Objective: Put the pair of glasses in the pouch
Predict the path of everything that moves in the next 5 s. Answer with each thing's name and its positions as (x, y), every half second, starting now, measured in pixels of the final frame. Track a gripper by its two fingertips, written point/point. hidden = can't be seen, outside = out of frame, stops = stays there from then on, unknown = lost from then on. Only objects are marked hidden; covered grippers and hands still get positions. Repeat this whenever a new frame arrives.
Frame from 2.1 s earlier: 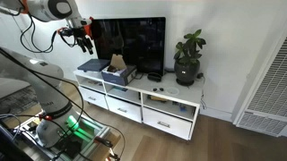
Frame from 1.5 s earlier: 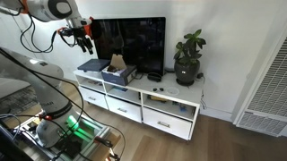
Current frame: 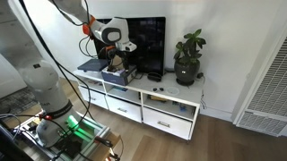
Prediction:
white-framed sunglasses: (158, 89) (158, 89) (158, 89) (158, 89) (158, 89) (158, 89) (158, 89) (158, 89) (158, 89) (159, 89) (159, 83)
gripper: (127, 73)/(125, 68) (142, 84)/(140, 79) (143, 84)/(142, 79) (150, 79)/(147, 73) (155, 82)/(152, 77) (158, 88)/(155, 83) (160, 90)/(156, 85) (159, 91)/(157, 86) (159, 91)/(157, 87) (159, 90)/(159, 88) (160, 85)/(159, 83)

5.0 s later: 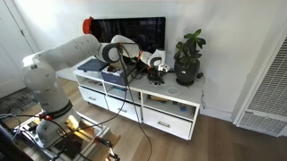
white-framed sunglasses: (159, 83) (153, 74) (152, 73) (151, 73) (154, 74) (154, 73) (154, 73) (154, 75) (154, 77) hidden hidden
gripper: (160, 85)/(159, 83) (154, 76)/(154, 74) (151, 74)/(152, 72) (151, 74)/(152, 73) (154, 76)/(154, 74) (154, 75)/(155, 73) (154, 75)/(155, 73) (154, 76)/(155, 72) (153, 78)/(156, 71) (155, 76)/(157, 70) (154, 73)/(154, 67)

